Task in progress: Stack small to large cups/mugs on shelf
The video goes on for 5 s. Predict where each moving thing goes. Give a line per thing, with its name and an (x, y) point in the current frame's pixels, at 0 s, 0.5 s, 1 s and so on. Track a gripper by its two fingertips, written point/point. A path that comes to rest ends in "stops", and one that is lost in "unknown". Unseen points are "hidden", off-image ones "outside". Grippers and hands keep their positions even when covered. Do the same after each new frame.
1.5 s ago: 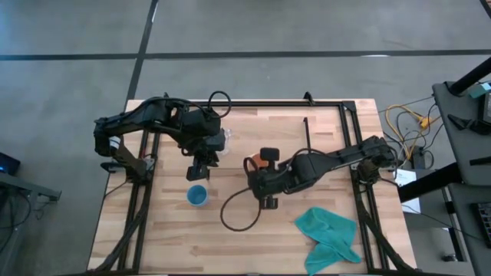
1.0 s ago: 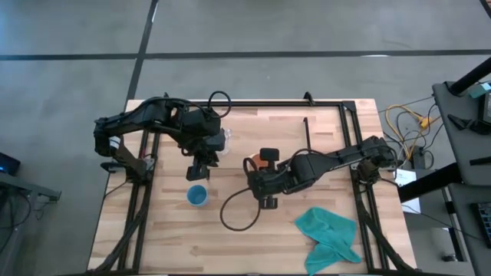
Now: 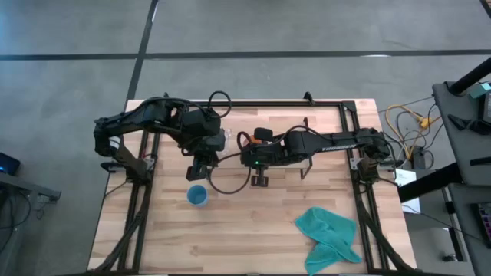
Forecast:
robot's left gripper: (219, 162)/(218, 166) (219, 162)/(218, 166) (219, 163)/(218, 166) (219, 163)/(218, 166) (219, 162)/(218, 166) (214, 164)/(214, 168) (200, 186)/(200, 190) (205, 212)/(205, 216) (203, 210)/(204, 213) (204, 204)/(205, 207) (202, 203)/(203, 206)
robot's right gripper: (249, 159)/(249, 159) (248, 154)/(248, 154) (248, 153)/(248, 152) (248, 152)/(249, 148) (245, 152)/(246, 145) (248, 151)/(249, 144) (262, 176)/(262, 169) (266, 187)/(266, 182) stops

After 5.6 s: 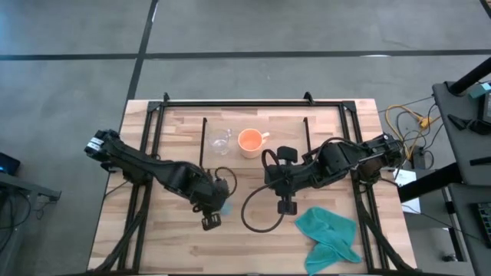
blue plastic cup: (219, 202) (230, 197) (234, 197) (238, 199) (241, 202) (239, 206) (239, 209) stops
robot's left gripper: (220, 210)/(220, 210) (227, 208)/(227, 208) (226, 206)/(226, 206) (230, 207)/(230, 207) (230, 211)/(230, 211) (228, 212)/(228, 212) stops
robot's right gripper: (270, 187)/(270, 183) (273, 189)/(272, 184) (262, 193)/(259, 186) (255, 199)/(250, 189) (250, 203)/(244, 193) (247, 213)/(242, 205) (246, 212)/(242, 206) (245, 211)/(242, 207) (244, 210)/(242, 208) stops

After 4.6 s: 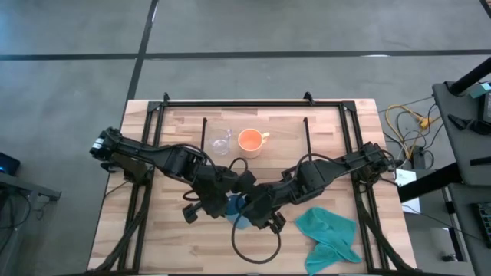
blue plastic cup: (238, 212) (238, 211) (239, 209) (239, 201) (246, 186) (264, 171) (281, 154) (286, 146) stops
robot's left gripper: (227, 216)/(227, 216) (228, 216)/(228, 216) (228, 215)/(228, 215) (227, 210)/(227, 210) (241, 196)/(241, 196) (257, 181)/(257, 181) (275, 161)/(275, 161) (281, 159)/(281, 159) (282, 151)/(282, 151) stops
robot's right gripper: (242, 209)/(241, 207) (242, 208)/(240, 207) (241, 207)/(241, 207) (243, 203)/(243, 201) (256, 195)/(255, 189) (271, 191)/(271, 186) (288, 176)/(288, 171) (303, 156)/(305, 152) (309, 154)/(312, 151) (309, 154)/(312, 152) (306, 157)/(309, 155)

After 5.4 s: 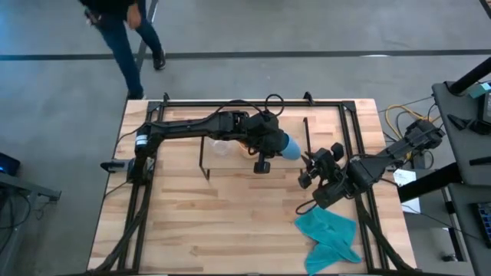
blue plastic cup: (287, 146) (286, 143) (284, 142) (283, 143) (283, 147) (284, 149) (283, 149) (280, 146) (279, 146) (278, 147) (278, 150)
robot's right gripper: (302, 155)/(304, 153) (296, 151)/(299, 149) (294, 149)/(296, 147) (293, 148)/(296, 145) (292, 144)/(295, 142) (292, 145)/(295, 143) (292, 146)/(295, 144) (292, 147)/(294, 145) (291, 148)/(294, 146) stops

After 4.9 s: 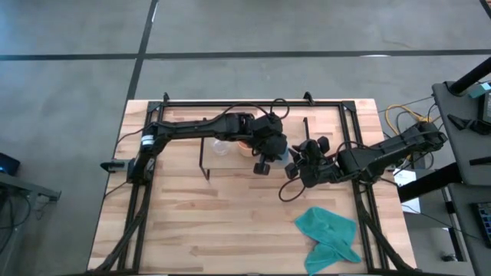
robot's left gripper: (283, 155)/(282, 158) (284, 153)/(283, 157) (283, 152)/(282, 155) (283, 149)/(282, 152) (279, 152)/(278, 155) (277, 153)/(276, 156) (276, 152)/(276, 156) (280, 148)/(280, 152) (280, 148)/(280, 151) (282, 146)/(281, 150) (279, 144)/(278, 147)

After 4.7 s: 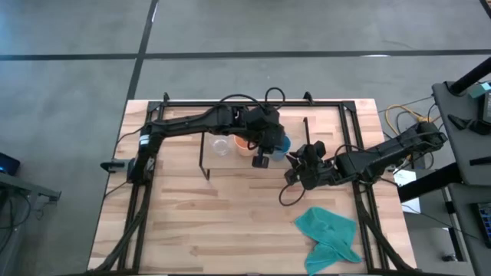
robot's left gripper: (282, 145)/(281, 148) (275, 138)/(274, 141) (260, 127)/(259, 131) (237, 117)/(238, 120) (213, 112)/(214, 116) (204, 119)/(205, 122) (193, 128)/(194, 130) (188, 138)/(189, 140) (185, 144)/(185, 146) (185, 147)/(185, 149) (188, 149)/(188, 151)
robot's right gripper: (286, 156)/(289, 154) (289, 153)/(291, 151) (306, 137)/(307, 135) (312, 145)/(313, 141) (325, 147)/(324, 143) (323, 150)/(322, 146) (322, 155)/(321, 151) (321, 159)/(320, 155) (319, 163)/(318, 160) (317, 166)/(316, 163) (314, 169)/(313, 166)

